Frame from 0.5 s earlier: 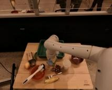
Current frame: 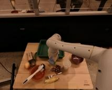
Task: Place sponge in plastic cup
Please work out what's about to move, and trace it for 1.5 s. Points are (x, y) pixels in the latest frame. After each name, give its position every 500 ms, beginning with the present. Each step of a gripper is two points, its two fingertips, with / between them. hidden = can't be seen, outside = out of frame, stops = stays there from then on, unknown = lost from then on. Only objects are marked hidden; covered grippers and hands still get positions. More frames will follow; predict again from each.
robot's right gripper: (54, 62)/(50, 59) (57, 63)/(47, 57) (58, 63)/(48, 57) (58, 62)/(48, 56)

